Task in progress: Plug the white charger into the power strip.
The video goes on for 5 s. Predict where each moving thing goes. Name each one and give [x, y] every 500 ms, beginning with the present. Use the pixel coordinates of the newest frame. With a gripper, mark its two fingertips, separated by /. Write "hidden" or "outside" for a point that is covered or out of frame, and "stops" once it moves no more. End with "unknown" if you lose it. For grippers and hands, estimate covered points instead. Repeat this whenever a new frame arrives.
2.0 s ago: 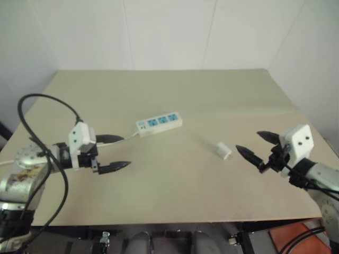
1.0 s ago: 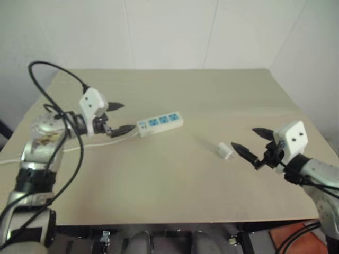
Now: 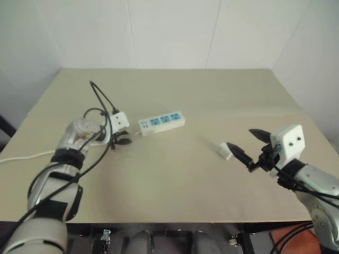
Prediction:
white power strip with blue sockets: [162, 124] [170, 142] [170, 149] [169, 150] [169, 150] [169, 151] [171, 153] [173, 165] [175, 167] stops
left gripper: [129, 133]/[132, 141] [137, 157]/[138, 160] [142, 156]/[144, 165] [150, 147]/[154, 162] [157, 140]/[162, 161] [154, 146]/[158, 165] [156, 147]/[161, 165] [157, 154]/[160, 175] [158, 156]/[161, 177] stops
right gripper: [248, 130]/[226, 142] [249, 132]/[227, 144] [247, 133]/[225, 144] [245, 133]/[223, 145] [244, 133]/[221, 145] [244, 134]/[221, 146] [244, 134]/[221, 146] [247, 124]/[227, 137] [245, 123]/[226, 135] [237, 132]/[220, 146] [231, 135]/[214, 149]

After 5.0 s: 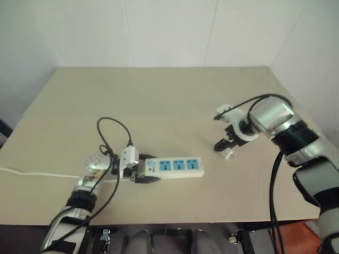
white power strip with blue sockets: [174, 168] [174, 168] [174, 169] [174, 169] [174, 169] [174, 169] [175, 170] [175, 170] [175, 171] [179, 173] [180, 173]
white charger: [225, 151] [221, 142] [217, 132] [209, 125] [184, 143] [165, 153] [164, 155] [162, 157] [163, 159] [167, 162] [170, 163]
left gripper: [158, 157]/[160, 178] [157, 157]/[160, 179] [157, 158]/[160, 179] [157, 157]/[159, 179] [158, 158]/[160, 179] [158, 158]/[161, 179] [158, 159]/[161, 180] [158, 160]/[162, 181] [158, 160]/[162, 182] [161, 161]/[165, 183] [163, 161]/[166, 183]
right gripper: [231, 135]/[214, 149] [223, 130]/[210, 139] [216, 124]/[207, 130] [206, 118]/[199, 122] [181, 133]/[175, 141] [161, 144]/[157, 153] [160, 147]/[156, 156] [159, 149]/[154, 159] [159, 151]/[155, 161] [163, 154]/[159, 164] [166, 155]/[163, 165]

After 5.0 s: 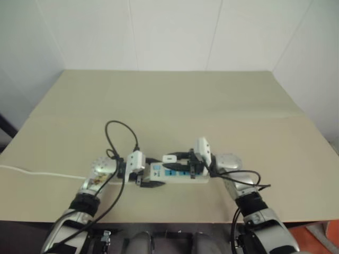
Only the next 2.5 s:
right gripper: [166, 155]/[163, 165] [165, 155]/[162, 166] [166, 157]/[163, 167] [169, 156]/[166, 169] [173, 153]/[170, 171] [175, 152]/[173, 172]

